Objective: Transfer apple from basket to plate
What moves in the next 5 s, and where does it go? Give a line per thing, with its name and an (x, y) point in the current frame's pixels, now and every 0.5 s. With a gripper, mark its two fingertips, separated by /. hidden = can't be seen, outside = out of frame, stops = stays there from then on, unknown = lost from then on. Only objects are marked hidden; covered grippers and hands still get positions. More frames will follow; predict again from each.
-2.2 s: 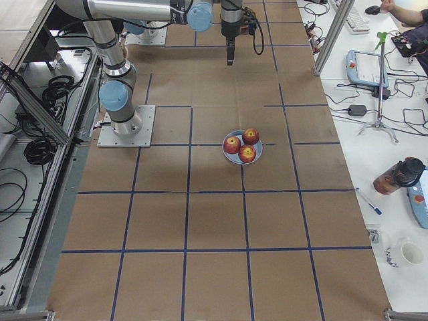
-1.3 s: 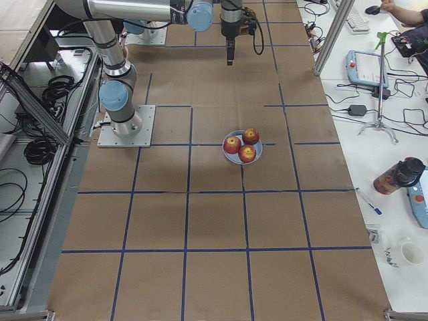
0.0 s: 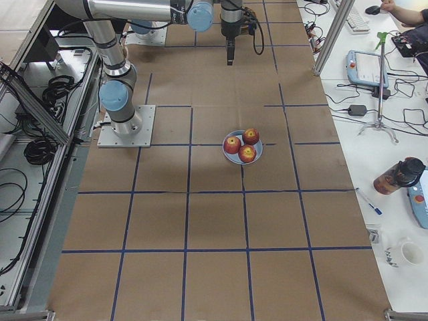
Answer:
robot's left gripper: outside (236, 0)/(232, 8) (240, 12)/(236, 19) (239, 18)/(235, 24) (238, 22)/(236, 27) (240, 19)/(239, 23) (243, 31)/(242, 36) (240, 57)/(240, 63) (240, 67)/(240, 73) (241, 69)/(240, 75) (242, 56)/(241, 66)

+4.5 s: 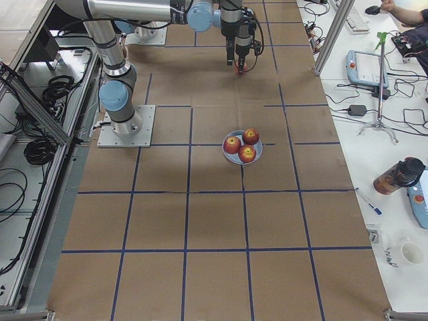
red-yellow apple: (241, 69) (241, 69) (241, 69) (241, 69) (241, 69) (241, 69) (241, 69) (241, 69) (243, 65) (245, 58) (248, 70)
robot's left gripper: (241, 69)/(240, 75) (242, 57)/(241, 67) (239, 19)/(237, 28) outside outside outside stops
robot's right gripper: (229, 52)/(230, 65) (230, 52)/(230, 65) (230, 52)/(230, 65) (232, 49)/(232, 62) (236, 45)/(236, 56) (238, 50)/(239, 61) (240, 60)/(241, 71) (240, 66)/(241, 77) (240, 70)/(241, 76) (244, 58)/(244, 64) (247, 65)/(248, 72)

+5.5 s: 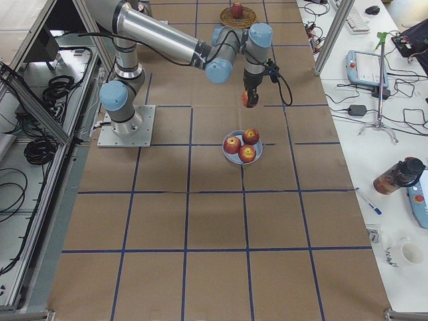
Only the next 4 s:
red-yellow apple: (249, 99) (247, 121) (245, 136) stops
robot's right gripper: (247, 98)/(249, 106) (243, 130)/(246, 138) (242, 136)/(245, 145) (243, 132)/(248, 147) (245, 117)/(251, 133) (240, 82)/(243, 98) (229, 57)/(229, 71) (228, 49)/(228, 63) (229, 50)/(230, 64)

